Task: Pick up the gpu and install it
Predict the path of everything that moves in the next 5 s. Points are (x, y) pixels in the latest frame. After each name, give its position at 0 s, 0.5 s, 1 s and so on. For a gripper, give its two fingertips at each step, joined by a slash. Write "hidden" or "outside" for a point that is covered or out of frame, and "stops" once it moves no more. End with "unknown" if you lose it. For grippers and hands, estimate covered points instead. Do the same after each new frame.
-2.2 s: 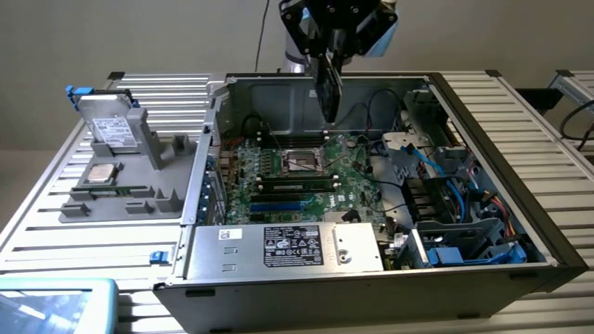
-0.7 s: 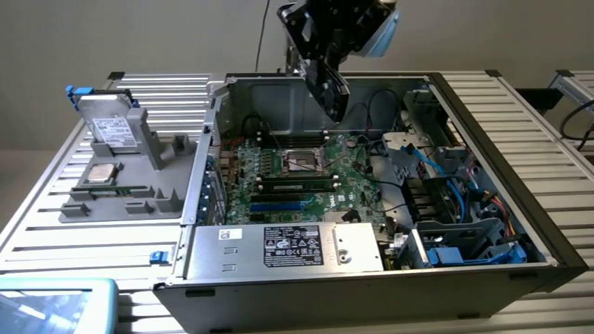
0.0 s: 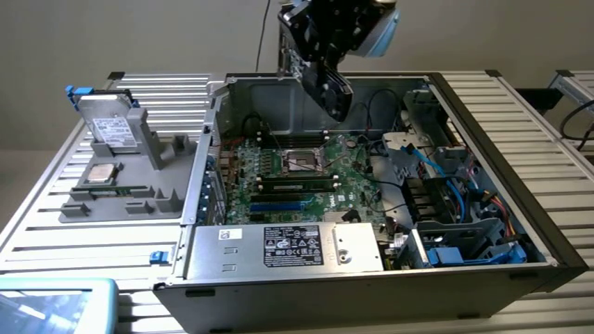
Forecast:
graphics card: (318, 78) (317, 78) (315, 78) (313, 79) (311, 80) (310, 81) (309, 82) (308, 84) (309, 86) stops
gripper: (324, 77)/(313, 80) (322, 77)/(312, 81) (321, 78)/(312, 82) (320, 79)/(311, 83) (319, 79)/(311, 84) (318, 80)/(311, 86) (318, 81)/(312, 87) (318, 82)/(313, 89) (318, 83)/(315, 90) (320, 84)/(318, 92) (322, 86)/(321, 93)

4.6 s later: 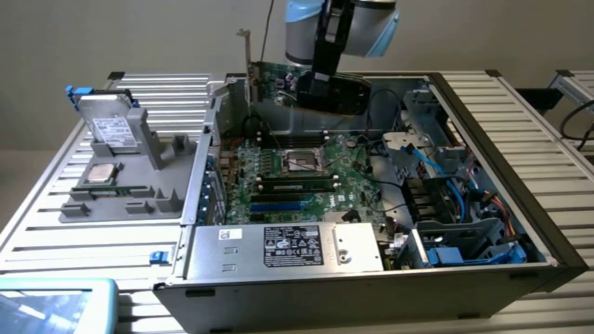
graphics card: (309, 88) (310, 91) (312, 94) (314, 97) (315, 97) (315, 98) (315, 98) (312, 102) (306, 108) (300, 114) (296, 119)
gripper: (320, 85)/(318, 92) (322, 86)/(322, 93) (324, 87)/(325, 95) (326, 90)/(327, 98) (326, 91)/(328, 99) (326, 91)/(328, 99) (326, 92)/(328, 99) (324, 95)/(326, 102) (318, 101)/(320, 108) (312, 106)/(313, 113) (308, 111)/(309, 119)

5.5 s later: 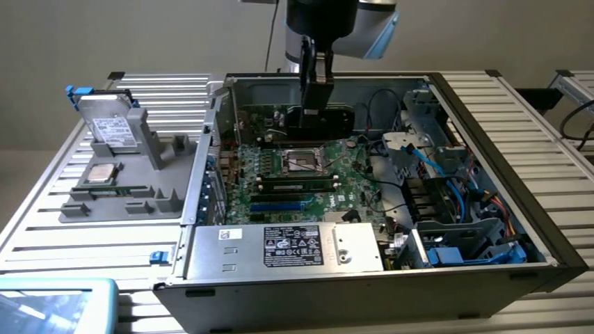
graphics card: (294, 124) (292, 129) (290, 134) (288, 138) (285, 142) (283, 146) (280, 150) (279, 155) (279, 160) (279, 165) (279, 170)
gripper: (306, 116)/(307, 124) (305, 122)/(306, 129) (302, 127)/(303, 134) (301, 131)/(302, 139) (297, 136)/(298, 143) (294, 137)/(294, 145) (292, 143)/(292, 150) (291, 149)/(292, 157) (291, 155)/(291, 163) (291, 159)/(291, 167) (291, 165)/(291, 173)

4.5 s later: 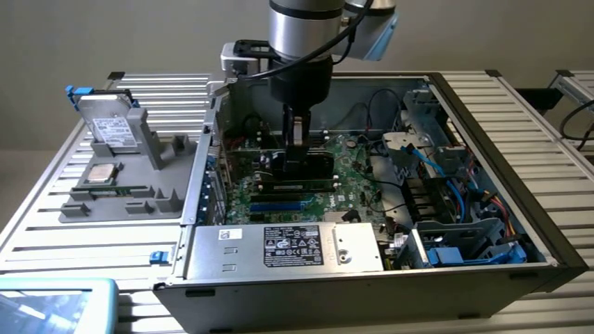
graphics card: (279, 165) (279, 170) (279, 175) (278, 178) (277, 182) (276, 185) (275, 188) stops
gripper: (291, 159)/(291, 167) (291, 165)/(291, 173) (290, 170)/(291, 179) (290, 174)/(290, 183) (290, 179)/(290, 187) (288, 181)/(288, 190) (287, 182)/(287, 191) stops

